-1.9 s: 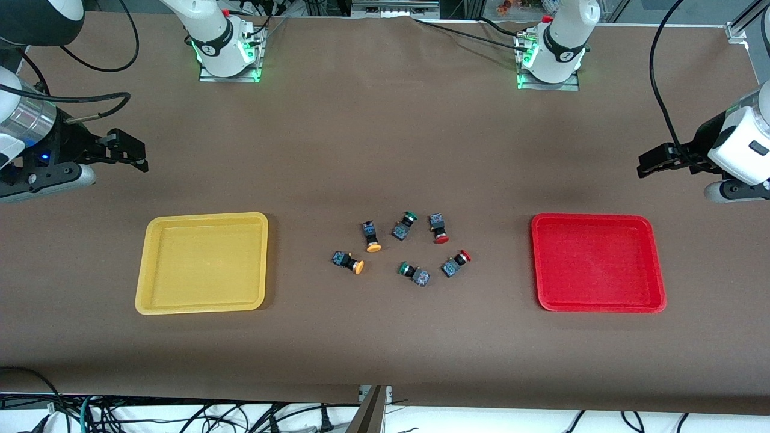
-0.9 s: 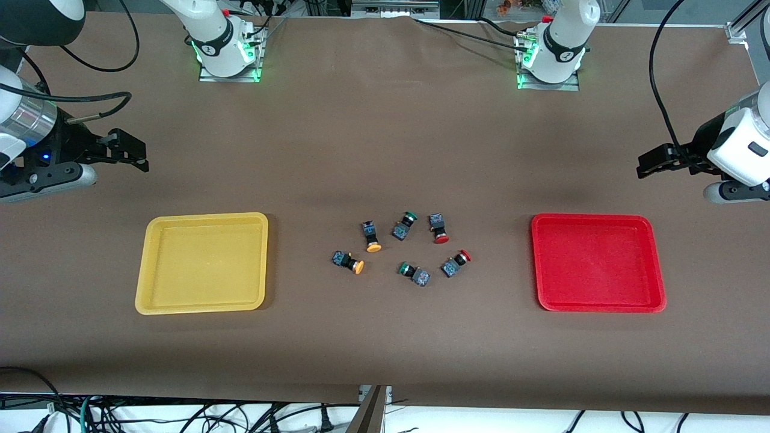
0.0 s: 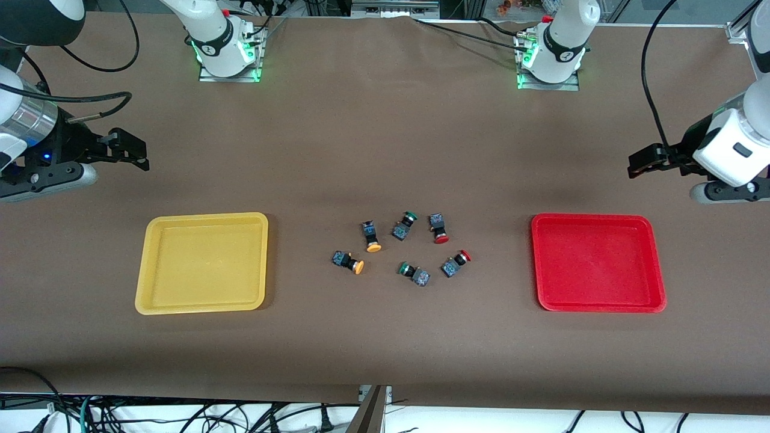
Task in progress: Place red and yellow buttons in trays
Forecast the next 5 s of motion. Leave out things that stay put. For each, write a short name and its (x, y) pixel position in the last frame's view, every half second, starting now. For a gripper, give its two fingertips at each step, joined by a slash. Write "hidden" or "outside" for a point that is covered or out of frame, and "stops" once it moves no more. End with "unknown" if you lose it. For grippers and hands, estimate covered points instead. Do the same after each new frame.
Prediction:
red push button: (438, 227) (438, 227) (438, 227) (438, 227) (438, 227) hidden hidden (438, 229) (514, 244) (600, 254) (616, 253)
robot's left gripper: (630, 173)/(678, 171) (579, 183)/(626, 185) (498, 223)/(538, 222) (440, 233)/(474, 229) (426, 227)/(457, 222) (425, 229)/(456, 223) (429, 230)/(450, 226) (436, 232)/(449, 229) (505, 249)/(520, 248) (591, 256)/(605, 258) (607, 254)/(620, 257)
robot's right gripper: (98, 178)/(146, 167) (98, 178)/(146, 167) (98, 178)/(145, 167) (98, 178)/(146, 167) (98, 179)/(146, 167) (96, 183)/(144, 172) (100, 191)/(148, 180) (126, 197)/(168, 185) (163, 212)/(201, 199) (236, 250)/(269, 233) (316, 270)/(343, 248)

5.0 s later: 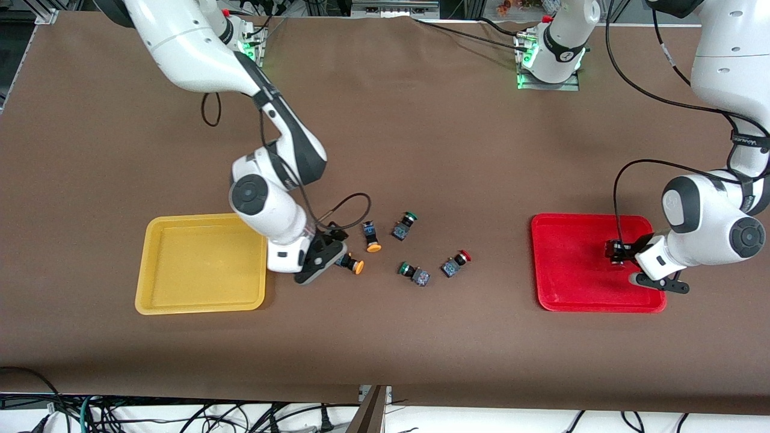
red push button: (455, 263) (455, 263) (455, 263) (455, 263) hidden hidden hidden hidden hidden (540, 273) (572, 267)
yellow push button: (348, 261) (348, 261) (348, 261) (348, 261) (317, 264) (270, 268) (224, 272) (212, 272) hidden (214, 271) (214, 271)
robot's left gripper: (607, 254)/(620, 257) (615, 252)/(628, 255) (620, 251)/(636, 255) (592, 259)/(623, 272) (538, 263)/(568, 282) (473, 253)/(500, 274) (445, 255)/(470, 277) (441, 255)/(465, 277) (446, 262)/(458, 273) (494, 278)/(507, 286) (574, 271)/(588, 275)
robot's right gripper: (315, 270)/(342, 248) (334, 269)/(357, 245) (331, 268)/(354, 245) (332, 266)/(351, 247) (334, 266)/(344, 256) (255, 282)/(266, 271) (184, 276)/(195, 266) (199, 270)/(211, 259) (223, 274)/(241, 258) (260, 258)/(281, 246) (332, 226)/(354, 220)

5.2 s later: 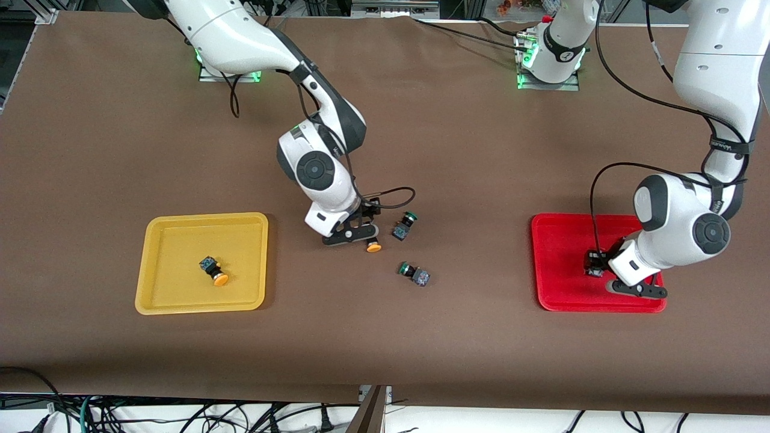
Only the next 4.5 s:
red push button: (594, 262) (583, 255) (580, 255) stops
yellow push button: (371, 236) (371, 236) (357, 243) (326, 256) hidden (239, 254) stops
robot's left gripper: (585, 266)/(599, 268) (575, 258)/(588, 259) (571, 258)/(584, 258) (563, 261)/(592, 261) (576, 264)/(609, 265) (631, 242)/(674, 243) (651, 178)/(699, 175) (642, 162)/(689, 157) stops
robot's right gripper: (347, 221)/(370, 216) (356, 232)/(378, 227) (360, 234)/(371, 232) (262, 257)/(275, 253) (227, 250)/(239, 247) (229, 252)/(248, 249) (211, 248)/(249, 240) (143, 190)/(188, 181) (111, 173)/(157, 162) (101, 174)/(149, 163)

